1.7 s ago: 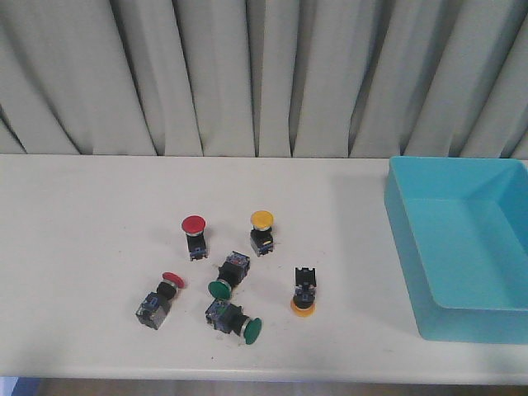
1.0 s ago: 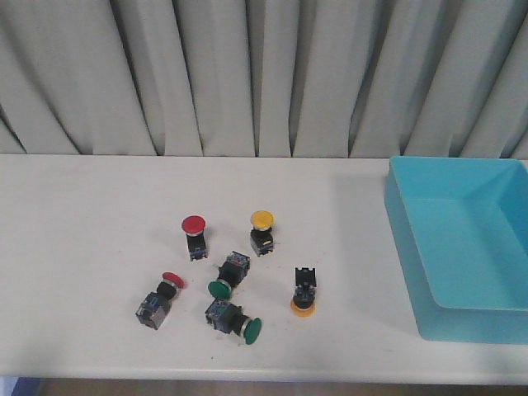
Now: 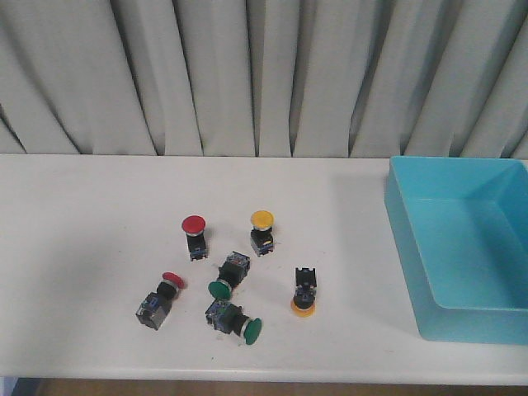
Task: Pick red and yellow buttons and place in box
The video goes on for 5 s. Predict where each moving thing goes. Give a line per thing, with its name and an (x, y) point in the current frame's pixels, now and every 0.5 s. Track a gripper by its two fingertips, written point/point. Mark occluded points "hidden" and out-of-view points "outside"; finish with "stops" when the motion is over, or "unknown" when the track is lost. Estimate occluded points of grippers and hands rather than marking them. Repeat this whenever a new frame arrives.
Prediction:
red push button: (195, 238) (195, 238) (195, 238) (195, 238) (195, 238) (195, 238) (195, 238) (195, 228) (217, 192) (274, 151) (340, 171)
robot's left gripper: outside outside (20, 130)/(75, 134) (131, 135)/(169, 143) (174, 181)/(207, 190) (176, 220)/(207, 229) (179, 231)/(210, 238) (187, 230)/(205, 234) (192, 173)/(211, 177) (270, 137)/(289, 137) (327, 155)/(349, 152)
robot's right gripper: outside (525, 106)/outside (461, 147)/(526, 141) (460, 157)/(524, 150) (461, 159)/(523, 153) (461, 161)/(522, 155) (461, 161)/(522, 155) (462, 161)/(521, 155) (414, 179)/(461, 153) (348, 204)/(382, 166) (333, 211)/(365, 169)

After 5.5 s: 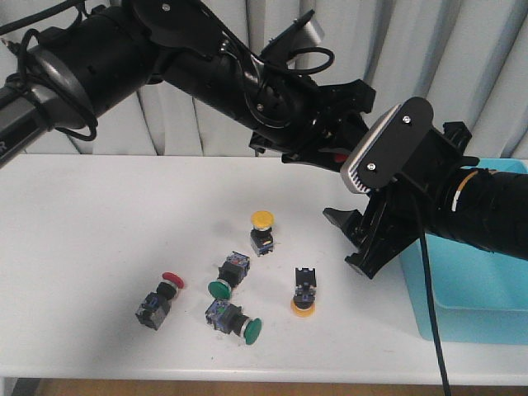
red push button: (360, 173) (368, 164) (375, 164) hidden hidden (418, 137) (463, 117) (519, 100) (487, 157) (455, 214) (436, 249)
robot's left gripper: (353, 164)/(377, 157) (357, 153)/(383, 145) (367, 154)/(394, 148) (366, 154)/(393, 153) (352, 161)/(390, 164) (349, 167)/(387, 171) (327, 147)/(366, 156) (178, 51)/(190, 59) (99, 7)/(99, 7) stops
robot's right gripper: (335, 210)/(366, 168) (353, 196)/(378, 166) (353, 192)/(375, 170) (354, 194)/(375, 172) (353, 191)/(374, 169) (358, 189)/(379, 167) (412, 167)/(438, 152) (489, 138)/(520, 136) (454, 221)/(478, 222) (433, 254)/(454, 255) (424, 255)/(453, 256)

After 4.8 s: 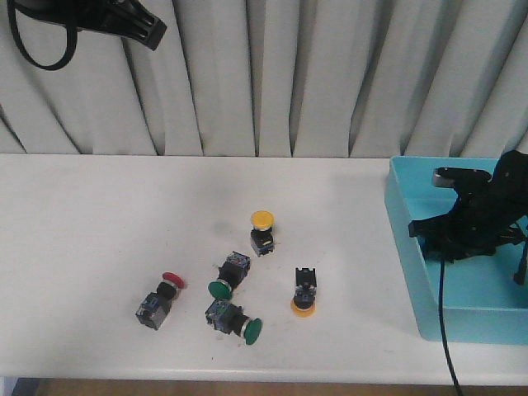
yellow push button: (262, 233) (262, 233) (262, 233) (262, 233) (262, 233) (262, 233) (262, 233) (262, 233) (262, 232) (277, 195) (292, 157)
robot's left gripper: (99, 8)/(99, 8) (99, 8)/(100, 8) (152, 44)/(189, 64) (223, 150)/(260, 170) (253, 190)/(286, 208) (258, 201)/(289, 219) (244, 208)/(275, 223) (251, 217)/(279, 229) (255, 221)/(273, 229) (253, 194)/(272, 202) (268, 126)/(293, 130)
robot's right gripper: (427, 255)/(451, 256) (428, 245)/(459, 246) (453, 136)/(492, 131) (469, 153)/(516, 136) (478, 145)/outside (478, 144)/outside (478, 144)/outside (478, 142)/outside (478, 142)/outside (426, 162)/(468, 141) (346, 180)/(377, 152)

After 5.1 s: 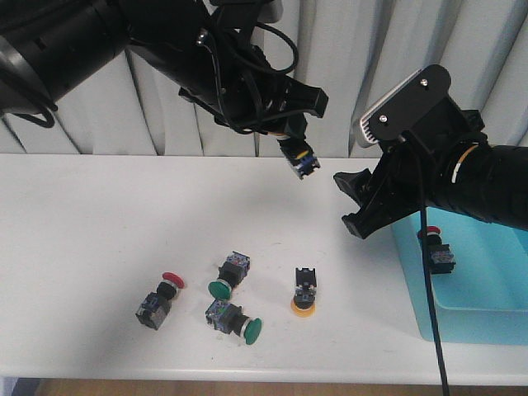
yellow push button: (295, 149) (321, 152) (332, 159) (333, 160) (337, 157) (340, 153) (343, 150) hidden (481, 112) (510, 142) (489, 203)
robot's left gripper: (272, 127)/(298, 129) (299, 133)/(326, 132) (314, 144)/(341, 141) (315, 147)/(343, 143) (326, 138)/(355, 132) (325, 137)/(354, 131) (313, 135)/(341, 135) (294, 147)/(333, 150) (239, 124)/(259, 132) (143, 49)/(143, 49) (125, 47)/(125, 47)
robot's right gripper: (344, 179)/(375, 150) (325, 184)/(354, 151) (325, 183)/(354, 150) (325, 183)/(354, 150) (326, 190)/(348, 164) (329, 185)/(345, 166) (328, 185)/(344, 167) (362, 168)/(377, 155) (458, 147)/(478, 141) (500, 193)/(519, 193) (474, 231)/(491, 232)

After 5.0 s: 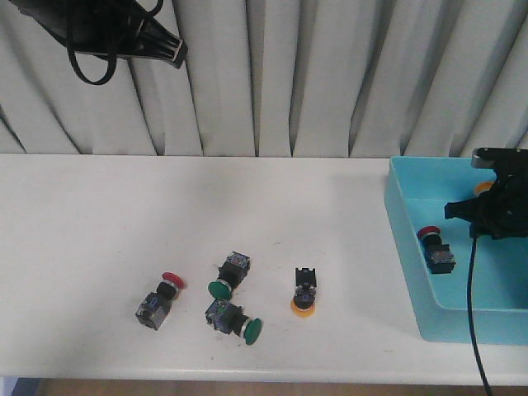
yellow push button: (488, 205) (476, 248) stops
robot's left gripper: (125, 47)/(125, 47) (124, 49)/(124, 49) (123, 49)/(123, 49) (128, 42)/(128, 42) (130, 38)/(130, 38) (122, 51)/(122, 51) (115, 32)/(115, 32) (1, 124)/(1, 124) outside outside outside
robot's right gripper: (474, 232)/(490, 233) (464, 262)/(485, 263) (461, 222)/(501, 226) (473, 19)/(516, 14) outside outside stops

